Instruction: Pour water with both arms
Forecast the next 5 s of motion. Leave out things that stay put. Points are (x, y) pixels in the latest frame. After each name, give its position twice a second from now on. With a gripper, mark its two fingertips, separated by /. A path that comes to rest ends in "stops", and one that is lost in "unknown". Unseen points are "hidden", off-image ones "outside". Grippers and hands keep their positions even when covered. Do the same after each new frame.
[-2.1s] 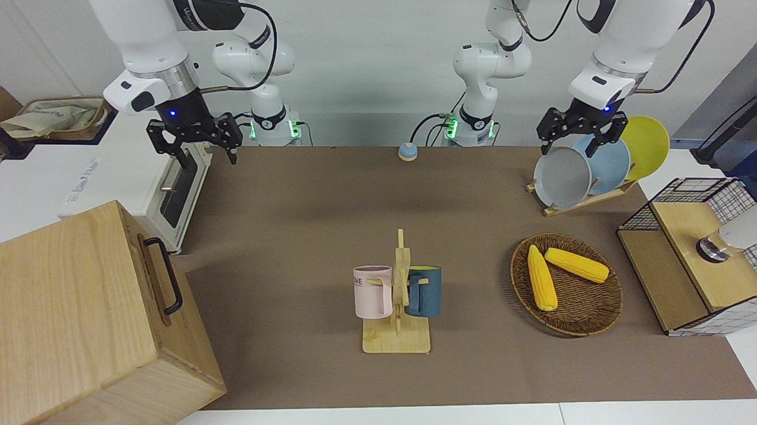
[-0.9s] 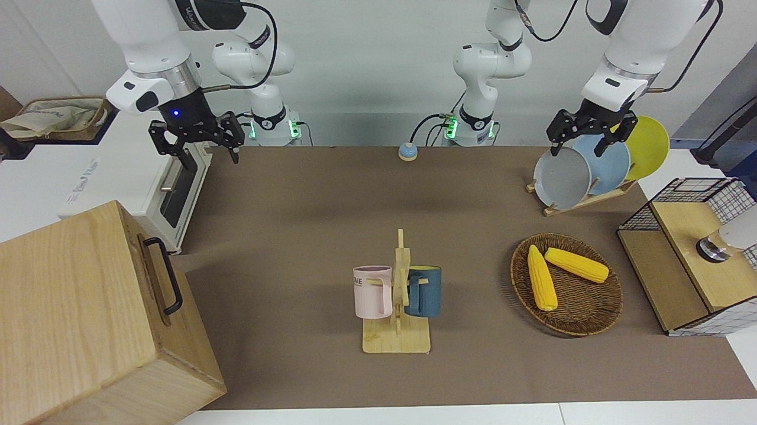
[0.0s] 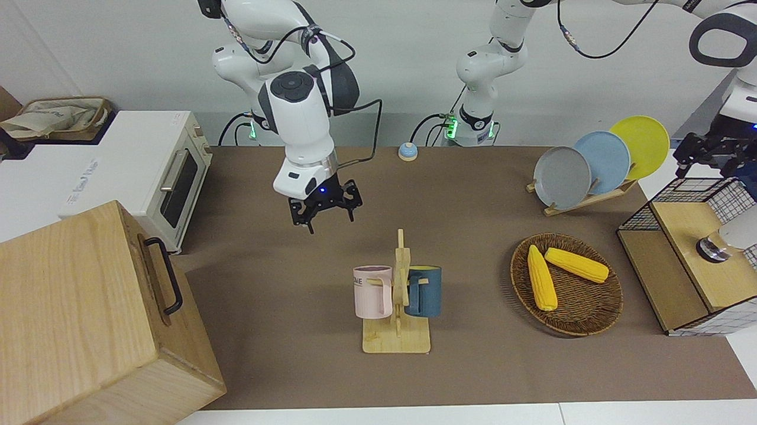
pink mug: (373, 292) (373, 292) (373, 292) (373, 292) (372, 292) (366, 291) (353, 289) (332, 283) (312, 265) (331, 241) (383, 220)
white bottle with silver cap: (735, 235) (735, 235) (735, 235) (736, 236) (739, 239) (741, 233) (744, 211) (734, 181) (681, 156) (629, 149) (599, 144)
left gripper: (311, 233)/(352, 221) (329, 261)/(369, 248) (336, 276)/(375, 262) (343, 283)/(366, 272) (350, 284)/(355, 277) (342, 284)/(348, 277) (329, 282)/(335, 274) (308, 276)/(314, 268) (289, 259)/(295, 251) (311, 236)/(318, 228) (368, 212)/(374, 206)
right gripper: (680, 177)/(723, 179) (718, 192)/(755, 194) (740, 217)/(756, 223) (731, 235)/(746, 246) (727, 238)/(732, 248) (733, 230)/(740, 241) (742, 207)/(749, 219) (726, 180)/(733, 191) (661, 161)/(662, 171) (610, 155)/(602, 165) (588, 152)/(575, 160)

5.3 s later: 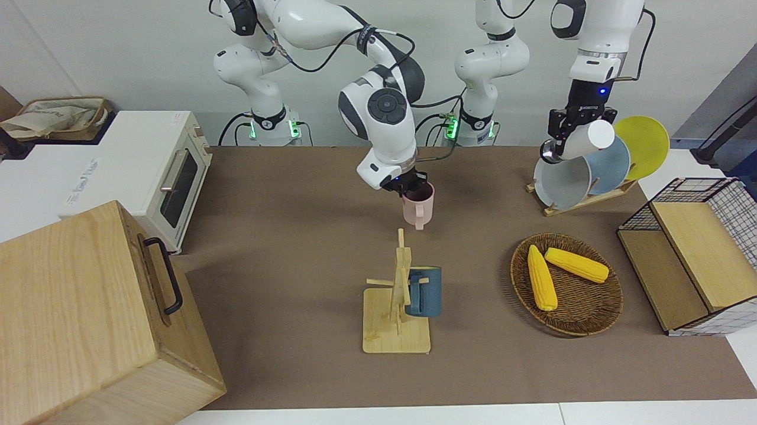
pink mug: (418, 205) (438, 214) (450, 220) stops
white bottle with silver cap: (580, 141) (561, 143) (545, 144) (533, 145) (501, 154) (470, 163) (460, 171) stops
left gripper: (406, 196)/(412, 191) (424, 204)/(431, 200) (432, 208)/(448, 205) (422, 206)/(457, 205) (361, 194)/(401, 194) (301, 183)/(344, 183) (214, 175)/(260, 174) (196, 169)/(243, 167) (190, 167)/(237, 164) (186, 165)/(234, 161) (182, 164)/(231, 159)
right gripper: (574, 150)/(557, 157) (557, 151)/(539, 156) (542, 151)/(524, 155) (531, 152)/(511, 155) (505, 158)/(484, 161) (479, 165)/(456, 168) (471, 171)/(446, 174) stops

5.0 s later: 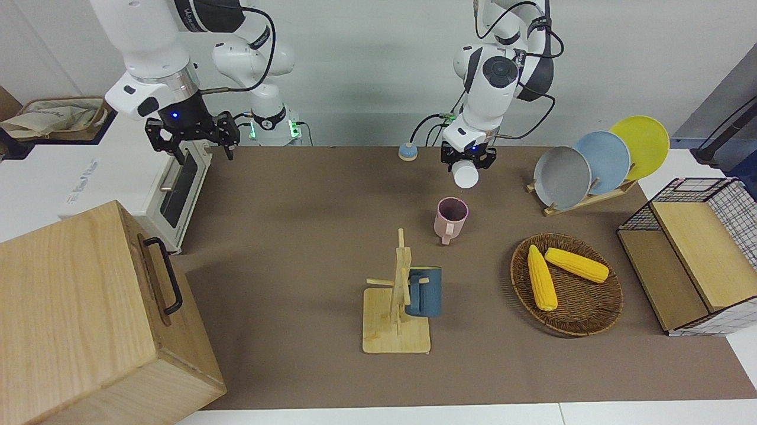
white bottle with silver cap: (465, 174) (465, 174) (466, 175) (484, 174) (557, 169) (614, 160) (673, 156) (734, 187) (742, 205) (737, 219) (734, 227)
right gripper: (475, 170)/(451, 172) (475, 171)/(451, 174) (475, 173)/(451, 177) (488, 178)/(466, 182) (550, 175)/(536, 183) (596, 168)/(592, 178) (650, 166)/(648, 177) (728, 183)/(731, 194) (738, 200)/(743, 212) (730, 217)/(735, 228) (724, 224)/(731, 237)

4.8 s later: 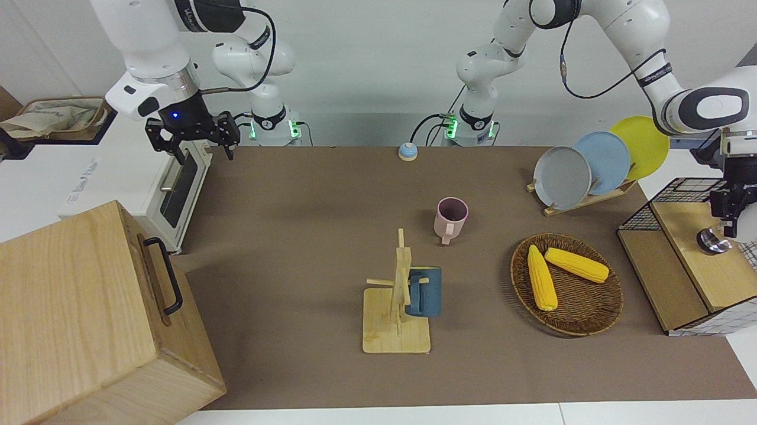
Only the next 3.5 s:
right gripper: (725, 227)/(731, 238) (723, 221)/(732, 235) (721, 216)/(732, 231) (724, 203)/(737, 215) (718, 196)/(745, 202) (700, 178)/(737, 181) (658, 155)/(700, 158) (632, 145)/(674, 149)

